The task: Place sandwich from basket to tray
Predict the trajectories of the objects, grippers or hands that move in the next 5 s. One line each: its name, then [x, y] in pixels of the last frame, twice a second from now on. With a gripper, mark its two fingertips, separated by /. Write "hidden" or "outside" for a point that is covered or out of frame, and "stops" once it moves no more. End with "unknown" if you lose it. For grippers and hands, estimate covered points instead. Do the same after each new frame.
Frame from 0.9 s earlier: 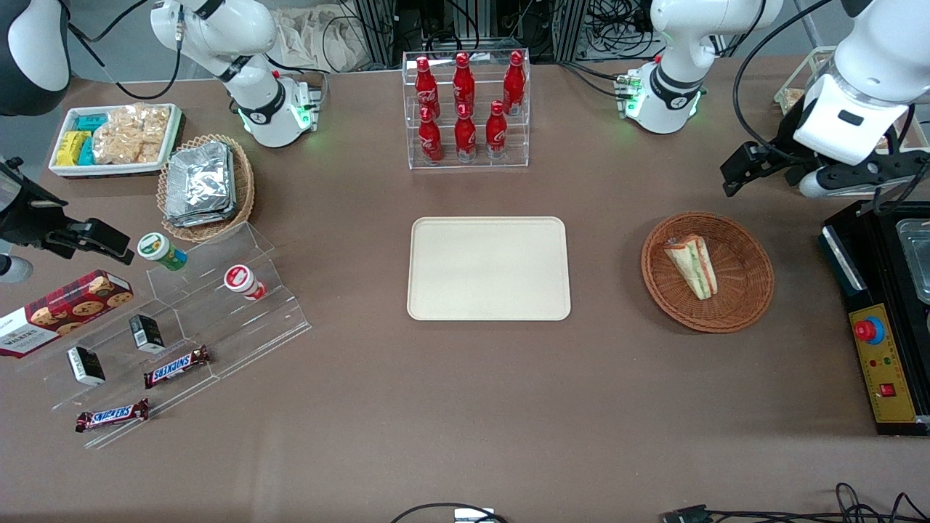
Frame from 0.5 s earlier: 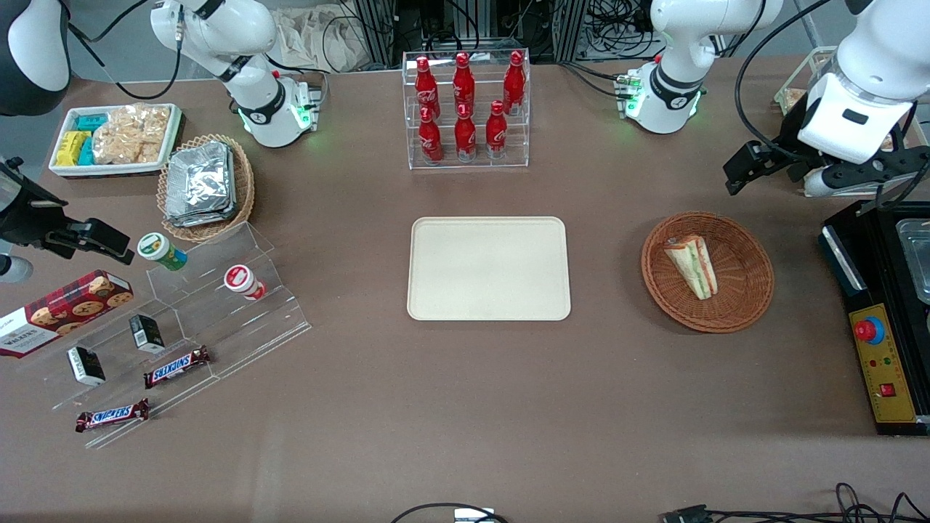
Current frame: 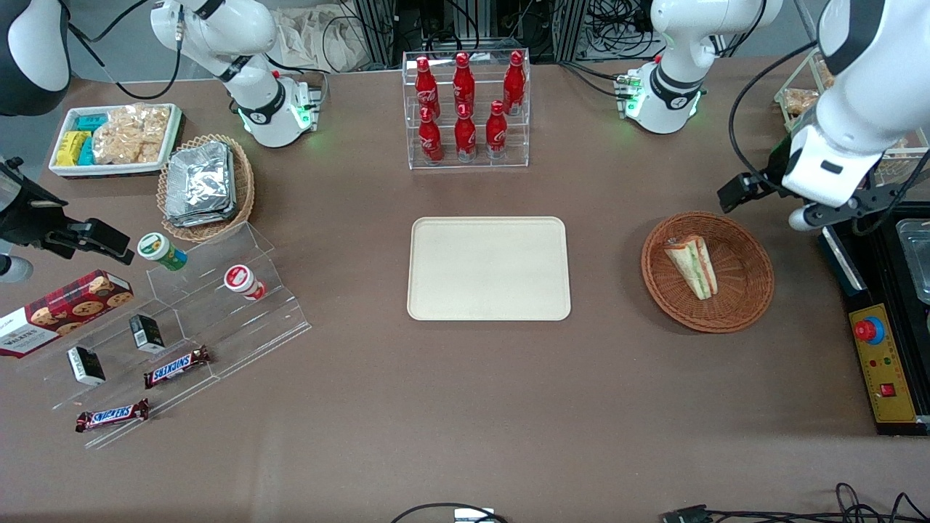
wrapped triangular sandwich: [693, 266] [693, 266] [693, 266] [693, 266] [693, 267] [694, 266] [724, 229] [717, 203] [639, 192] [587, 214] [561, 248]
gripper: [726, 208]/[778, 193] [710, 244]/[749, 227] [682, 255]/[716, 238] [671, 264]/[703, 249] [674, 263]/[696, 253] [682, 261]/[691, 257] [715, 223]/[724, 219] [726, 182]/[737, 178] [623, 163]/[635, 161] [570, 187]/[582, 187] [551, 226]/[561, 226]

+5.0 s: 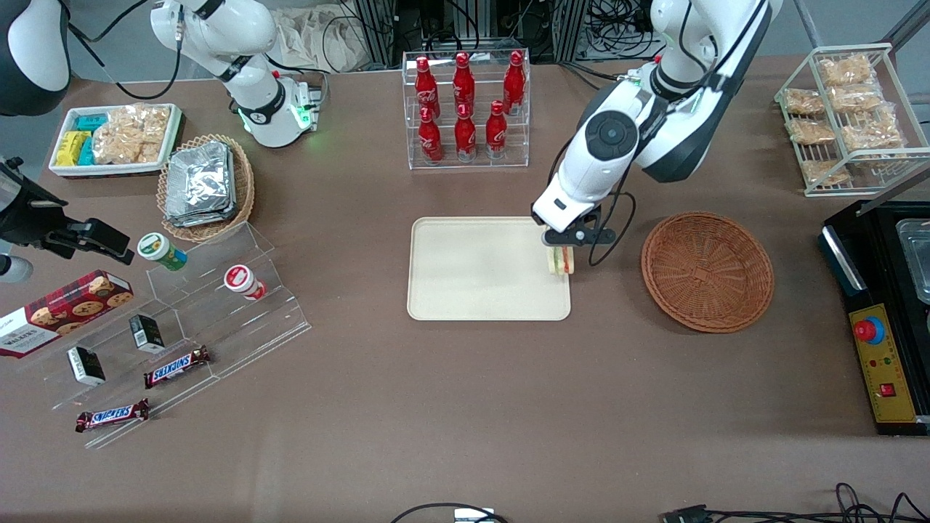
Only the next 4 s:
wrapped triangular sandwich: [561, 248] [551, 266] stops
gripper: [551, 226]/[561, 226] [545, 247]/[554, 248] [539, 253]/[561, 253] [537, 260]/[579, 255] [564, 259]/[614, 249] [597, 259]/[650, 245] [640, 254]/[696, 239] [682, 247]/[738, 231] [753, 232]/[808, 221]

